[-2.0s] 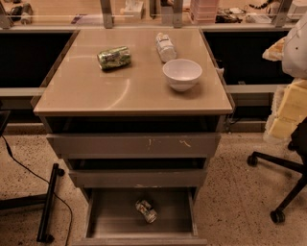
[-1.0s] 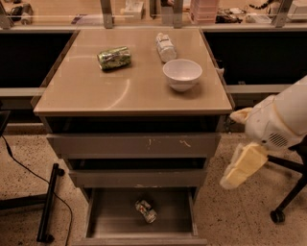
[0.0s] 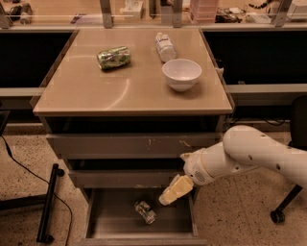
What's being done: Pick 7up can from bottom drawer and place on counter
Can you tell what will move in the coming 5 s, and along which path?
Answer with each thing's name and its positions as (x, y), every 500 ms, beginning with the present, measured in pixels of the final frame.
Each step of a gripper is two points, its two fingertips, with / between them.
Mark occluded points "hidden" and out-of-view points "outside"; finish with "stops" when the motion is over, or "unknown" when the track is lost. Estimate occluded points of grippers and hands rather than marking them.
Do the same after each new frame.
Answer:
robot gripper: (163, 201)/(181, 156) (164, 203)/(184, 160) (164, 217)/(188, 176) (162, 224)/(189, 190) (163, 225)/(191, 194) (162, 226)/(191, 196) (163, 224)/(189, 194) (160, 225)/(186, 195) (158, 225)/(183, 197) (153, 226)/(179, 198) (146, 228)/(170, 199)

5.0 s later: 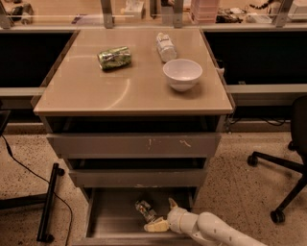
robot gripper: (146, 228)/(170, 199) (140, 228)/(163, 199) (136, 228)/(159, 198) (137, 226)/(160, 198) (136, 224)/(160, 198) (133, 225)/(158, 200) (132, 226)/(153, 204) (135, 222)/(149, 207) (138, 219)/(146, 209) (141, 220)/(149, 209) (143, 220)/(152, 209)

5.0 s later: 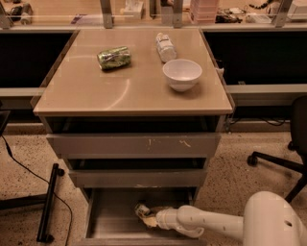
white and green 7up can: (146, 215) (169, 218) (192, 222) (192, 221) (194, 217) (197, 213) (201, 206) (200, 200) (198, 178) (187, 154) (171, 131)
robot gripper: (143, 220)/(152, 209) (167, 223)/(175, 213) (191, 227)/(199, 216) (191, 226)/(199, 215) (193, 225)/(202, 212) (194, 222)/(205, 207) (197, 217)/(209, 200) (197, 211)/(209, 193) (195, 190)/(207, 170) (185, 168)/(195, 145) (170, 145)/(179, 119)

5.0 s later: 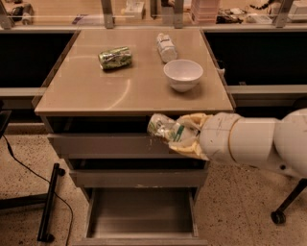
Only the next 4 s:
white and green 7up can: (171, 131) (152, 115) (145, 105) (146, 98) (147, 87) (146, 82) (146, 79) (145, 79) (146, 81)
robot gripper: (170, 145)/(179, 119) (152, 129)/(160, 103) (147, 118)/(154, 93) (149, 110)/(155, 86) (150, 97)/(155, 75) (149, 89)/(153, 70) (148, 85)/(153, 67) (147, 86)/(152, 67) (146, 89)/(152, 67)

